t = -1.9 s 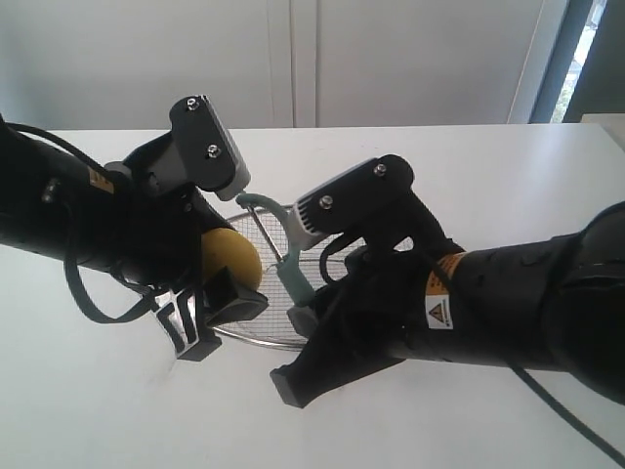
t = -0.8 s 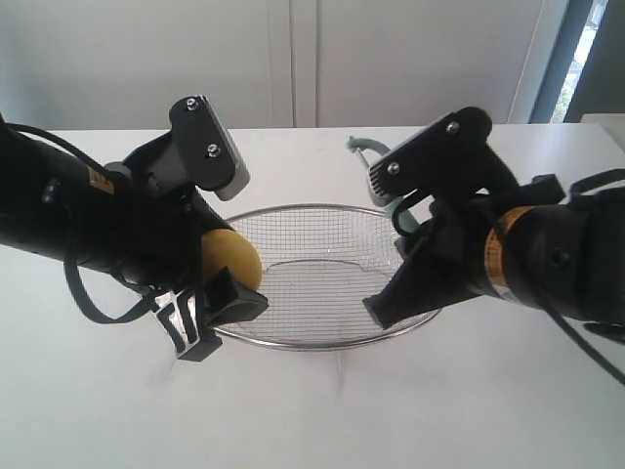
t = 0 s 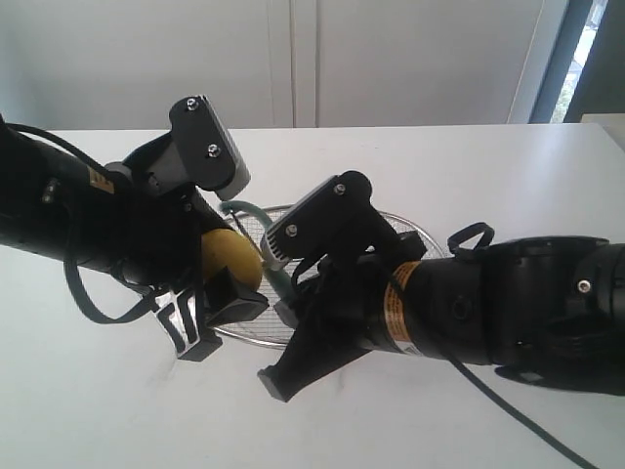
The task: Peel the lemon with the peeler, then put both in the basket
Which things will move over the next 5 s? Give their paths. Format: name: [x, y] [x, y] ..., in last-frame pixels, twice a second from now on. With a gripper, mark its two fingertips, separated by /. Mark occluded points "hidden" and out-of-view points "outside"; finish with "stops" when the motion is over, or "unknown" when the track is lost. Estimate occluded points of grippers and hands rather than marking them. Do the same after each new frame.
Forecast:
teal peeler: [275, 274] [292, 259] [305, 251] [317, 244] [356, 235] [501, 225] [367, 285] [285, 280] [281, 260] [329, 231] [430, 197]
robot's left gripper: [225, 240]/[258, 307] [224, 240]/[257, 307] [224, 239]/[257, 306] [224, 239]/[256, 306] [223, 239]/[257, 305] [222, 240]/[258, 304] [222, 241]/[258, 305] [221, 240]/[257, 305] [221, 238]/[256, 303] [211, 235]/[247, 300] [210, 235]/[246, 299]
robot's right gripper: [284, 312]/[305, 293] [296, 298]/[318, 279] [286, 319]/[308, 298] [297, 295]/[321, 275] [378, 266]/[406, 246] [489, 266]/[520, 249] [365, 329]/[388, 314] [287, 324]/[310, 310] [275, 300]/[299, 285] [316, 277]/[342, 264] [493, 231]/[526, 221]

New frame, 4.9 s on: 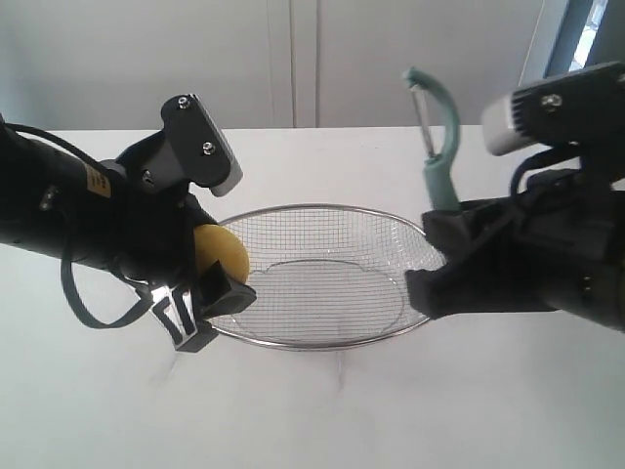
yellow lemon: [217, 257] [218, 255] [219, 253] [219, 253] [219, 253] [219, 253] [218, 255] [215, 262] [160, 236] [68, 218] [24, 217]
teal peeler: [442, 186] [379, 245] [312, 281] [268, 275] [293, 257] [392, 247] [498, 237] [512, 229] [462, 201] [401, 209] [369, 254]
robot's left gripper: [210, 235]/[246, 299] [211, 231]/[248, 295] [211, 231]/[249, 295] [211, 231]/[249, 294] [211, 231]/[249, 294] [211, 231]/[249, 294] [211, 233]/[248, 296] [208, 242]/[244, 306] [188, 240]/[223, 306] [26, 182]/[85, 233] outside/[51, 249]
robot's right gripper: [431, 226]/[462, 215] [464, 295]/[492, 280] [294, 325]/[317, 310] [270, 316]/[294, 301] [274, 298]/[299, 282] [362, 283]/[390, 267] [510, 281]/[541, 265] [514, 261]/[544, 249] [462, 210]/[489, 196] [390, 226]/[412, 215] [365, 279]/[383, 269]

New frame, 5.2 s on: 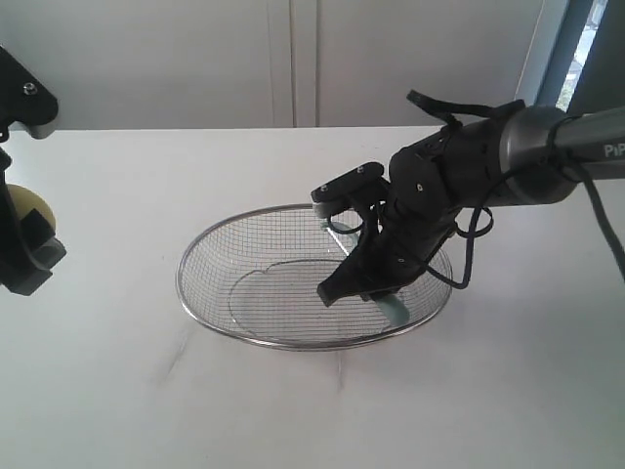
yellow lemon: [22, 217] [23, 215] [28, 213] [36, 210] [41, 209] [47, 207] [67, 194] [92, 178] [116, 162] [167, 189] [225, 228]
teal peeler: [364, 274] [362, 282] [359, 284] [353, 288] stops
robot's left gripper: outside/[51, 248] outside/[53, 246] outside/[55, 246] [7, 188]/[68, 240] [17, 189]/[79, 238] [18, 187]/[80, 236] [22, 183]/[84, 231] [21, 182]/[83, 231] [86, 133]/[151, 171] [210, 167]/[260, 208] [254, 239]/[296, 278]
robot's right gripper: [365, 290]/[383, 280] [363, 298]/[381, 287] [359, 290]/[380, 278] [423, 198]/[448, 181] [519, 202]/[520, 201] [544, 206]/[544, 206] [538, 210]/[538, 210] [537, 211]/[537, 211] [535, 212]/[535, 212] [531, 209]/[531, 209] [530, 208]/[530, 208]

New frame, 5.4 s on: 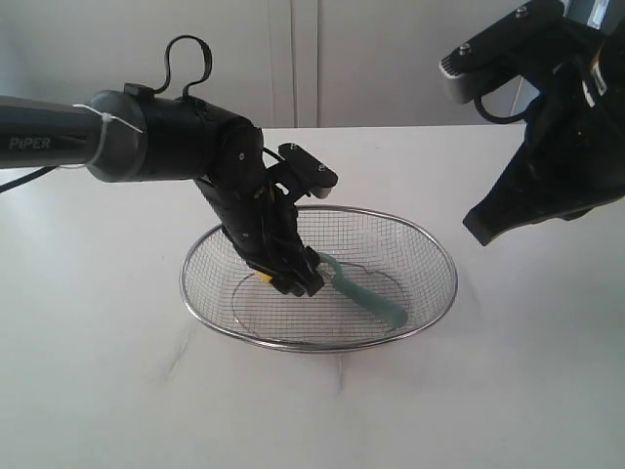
yellow lemon: [270, 259] [276, 272] [282, 278] stops
robot's left gripper: [265, 254]/[307, 290] [266, 266]/[307, 302] [262, 261]/[314, 306] [259, 251]/[313, 297] [260, 205]/[318, 250] [238, 166]/[263, 187] [184, 134]/[187, 137] [7, 184]/[12, 187] outside outside outside
robot's right gripper: [530, 208]/[530, 208] [530, 208]/[530, 208] [530, 208]/[530, 208] [530, 208]/[530, 208] [529, 207]/[529, 207] [529, 207]/[529, 207] [529, 207]/[529, 207] [515, 193]/[515, 193] [511, 190]/[512, 190] [511, 190]/[511, 190] [525, 167]/[526, 167]

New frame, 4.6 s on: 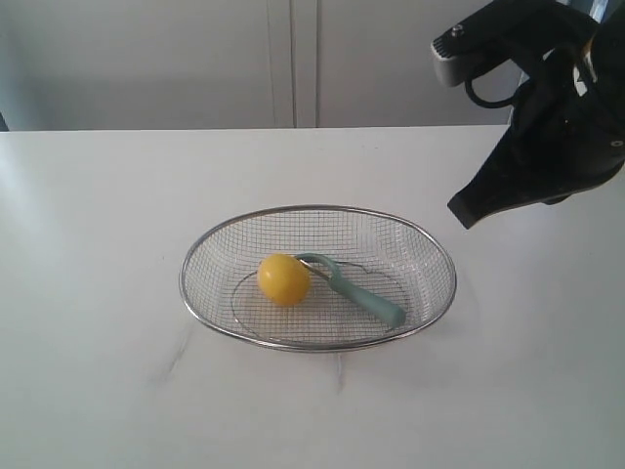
robot's right gripper: [511, 190]/[511, 190] [526, 143]/[527, 143] outside outside outside outside outside outside stops

